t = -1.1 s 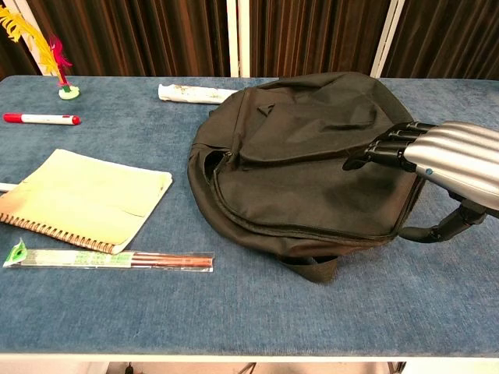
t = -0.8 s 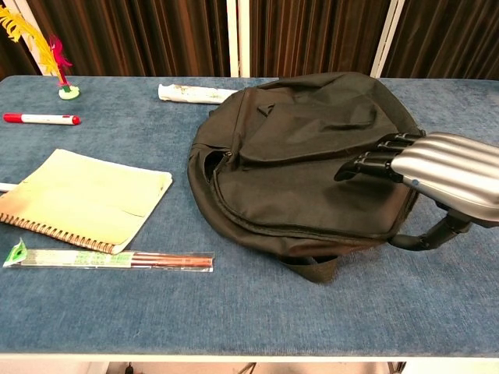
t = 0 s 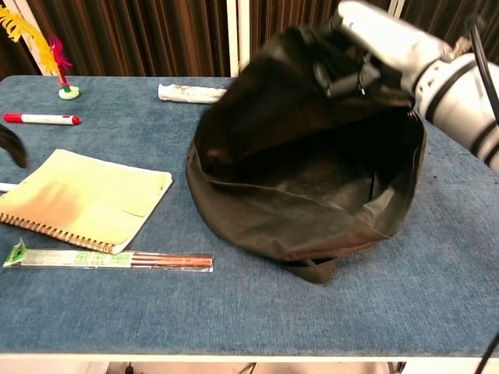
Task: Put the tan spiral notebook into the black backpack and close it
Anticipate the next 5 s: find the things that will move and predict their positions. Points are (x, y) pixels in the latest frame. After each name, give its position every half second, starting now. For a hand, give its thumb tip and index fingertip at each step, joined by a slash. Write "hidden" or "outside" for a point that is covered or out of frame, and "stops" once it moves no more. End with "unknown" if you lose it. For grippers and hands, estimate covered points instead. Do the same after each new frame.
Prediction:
black backpack: (307, 152) (306, 132) (307, 131) (309, 126) (306, 119) (301, 112) (296, 109) (297, 109) (291, 111) (281, 113) (274, 114)
tan spiral notebook: (84, 199) (86, 199) (87, 198) (103, 170) (124, 141) (164, 125) (242, 133) (286, 146) (296, 151) (280, 144) (260, 146)
left robot hand: (0, 222)/(24, 165) (53, 238)/(89, 183) (56, 237)/(94, 184) (83, 195)/(93, 167) (103, 162)/(97, 147) (135, 149)/(128, 133) (216, 156)/(211, 142) (254, 165)/(251, 151) (259, 159)/(259, 146) (249, 153)/(247, 140) (230, 154)/(232, 137)
right robot hand: (317, 67)/(302, 33) (327, 27)/(320, 0) (338, 28)/(328, 0) (348, 14)/(338, 0) (339, 4)/(330, 0) (320, 0)/(313, 0) (310, 0)/(302, 0) (317, 0)/(309, 0) (315, 0)/(307, 0) (305, 0)/(297, 0) (299, 0)/(291, 0)

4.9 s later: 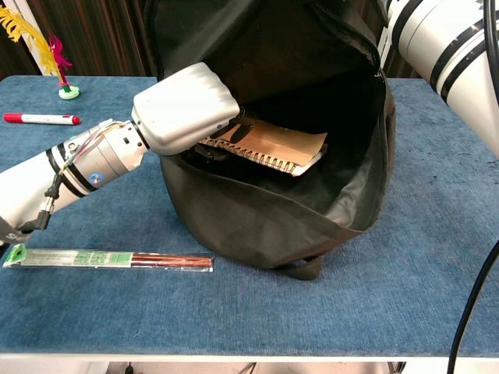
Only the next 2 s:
black backpack: (273, 113) (279, 117) (281, 129) (283, 168) (285, 168)
tan spiral notebook: (261, 142) (256, 162) (253, 164) stops
left robot hand: (235, 153)/(233, 142) (211, 158)/(228, 118) (111, 141)/(115, 95) (48, 119)/(44, 73) outside
right robot hand: (296, 0)/(288, 0) (308, 0)/(300, 0) (313, 2)/(300, 0) (344, 141)/(311, 76) (413, 176)/(359, 67)

